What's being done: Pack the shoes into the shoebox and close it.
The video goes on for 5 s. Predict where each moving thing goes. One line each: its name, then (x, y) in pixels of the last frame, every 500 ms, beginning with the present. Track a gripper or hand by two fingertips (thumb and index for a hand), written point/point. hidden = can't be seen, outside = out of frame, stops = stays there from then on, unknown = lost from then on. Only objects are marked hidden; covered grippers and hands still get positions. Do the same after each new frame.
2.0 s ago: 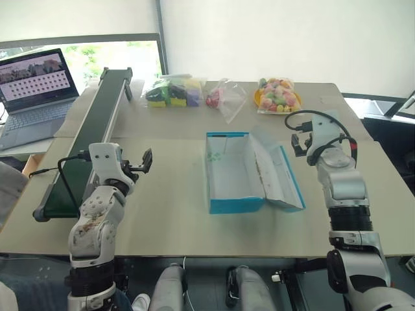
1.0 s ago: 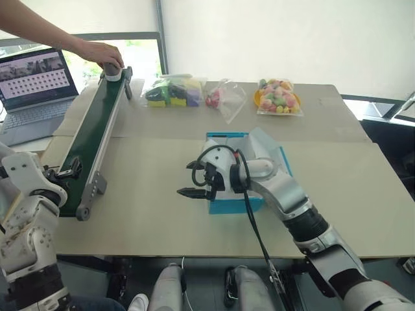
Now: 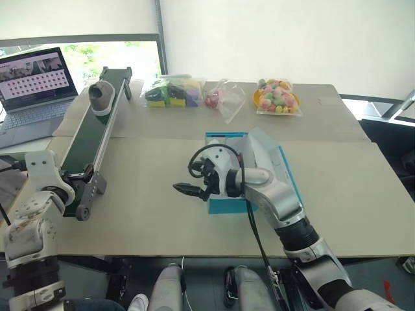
grey shoe with white sole: (102, 98) (93, 117) (84, 139) (76, 156) (111, 137) (157, 128) (163, 128) (164, 128) (170, 123) (218, 127) (242, 167)
left gripper: (57, 165)/(91, 163) (58, 166)/(92, 164) (58, 166)/(92, 165) (65, 157)/(89, 165) (101, 141)/(127, 147) (149, 140)/(171, 141) (156, 141)/(177, 143) (158, 141)/(178, 143) (162, 149)/(187, 153) (173, 160)/(196, 169) (181, 168)/(200, 186)
right gripper: (172, 185)/(188, 166) (173, 185)/(188, 166) (172, 186)/(187, 166) (174, 182)/(189, 163) (177, 156)/(189, 144) (179, 126)/(184, 123) (175, 128)/(181, 124) (174, 122)/(181, 120) (180, 116)/(186, 115) (226, 117)/(231, 115) (246, 158)/(249, 154)

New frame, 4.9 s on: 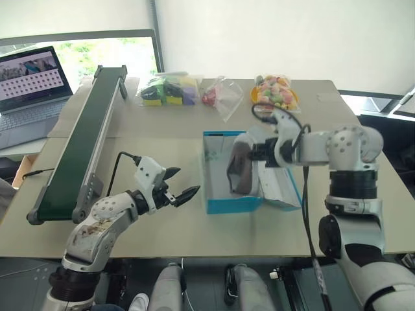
grey shoe with white sole: (243, 165) (239, 178) stops
grey shoe with white sole: hidden hidden hidden hidden (111, 70) (106, 81) (98, 99) (90, 118) (81, 139) (79, 148) (84, 149)
left gripper: (181, 168)/(200, 186) (181, 168)/(200, 186) (109, 139)/(141, 140) (74, 149)/(107, 147) (68, 156)/(101, 154) (70, 157)/(103, 155) (69, 157)/(102, 156) (68, 158)/(101, 157) (63, 161)/(95, 160) (63, 162)/(80, 162) (66, 163)/(75, 162)
right gripper: (248, 155)/(251, 152) (239, 168)/(243, 165) (230, 121)/(250, 111) (178, 173)/(190, 153) (173, 177)/(186, 157) (173, 176)/(186, 157) (173, 177)/(186, 158) (173, 178)/(186, 159) (172, 178)/(186, 159) (172, 174)/(186, 157) (173, 167)/(188, 150)
human hand: outside outside outside (8, 63)/(13, 53) (78, 61)/(81, 55) outside outside outside outside outside outside

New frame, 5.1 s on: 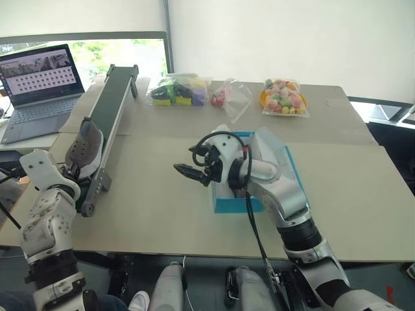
grey shoe with white sole: (85, 150) (87, 150) (133, 135) (186, 118) (201, 111) (203, 104) (217, 131) (221, 161) (220, 171) stops
left gripper: (67, 163)/(75, 163) (67, 163)/(74, 163) (112, 150)/(119, 148) (162, 136)/(169, 134) (171, 133)/(181, 131) (169, 132)/(183, 131) (174, 142)/(188, 144) (178, 148)/(192, 151) (178, 151)/(193, 154) (185, 150)/(199, 154) (195, 151)/(209, 155)
right gripper: (173, 165)/(188, 149) (172, 165)/(188, 149) (178, 146)/(191, 136) (186, 123)/(194, 120) (193, 115)/(200, 114) (199, 112)/(206, 110) (216, 135)/(222, 132) (221, 161)/(225, 157) (215, 171)/(219, 167) (223, 130)/(229, 126) (257, 218)/(265, 214)

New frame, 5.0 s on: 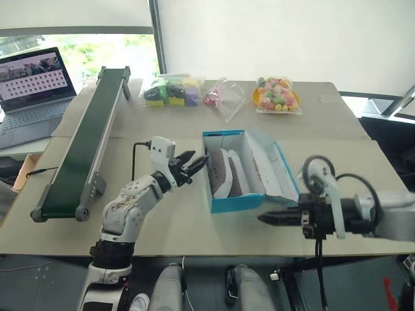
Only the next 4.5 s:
grey shoe with white sole: (236, 176) (238, 176) (245, 172) (244, 168) (232, 170) hidden hidden hidden hidden hidden
grey shoe with white sole: (219, 173) (222, 174) (228, 171) (228, 168) (217, 170) hidden hidden hidden hidden hidden
blue shoebox with hinged lid: (247, 171) (250, 171) (252, 165) (259, 150) (228, 158) (227, 161) (227, 165) stops
left gripper: (195, 151)/(209, 155) (197, 151)/(211, 156) (198, 150)/(211, 155) (197, 150)/(211, 156) (196, 150)/(210, 155) (190, 156)/(203, 164) (183, 162)/(195, 172) (178, 168)/(191, 180) (170, 156)/(184, 166) (149, 140)/(165, 146)
right gripper: (257, 218)/(265, 214) (270, 214)/(275, 210) (287, 186)/(292, 183) (283, 162)/(290, 160) (254, 121)/(257, 118) (234, 131)/(239, 128) (214, 141)/(220, 139) (198, 149)/(205, 147) (222, 130)/(229, 128) (252, 115)/(261, 114)

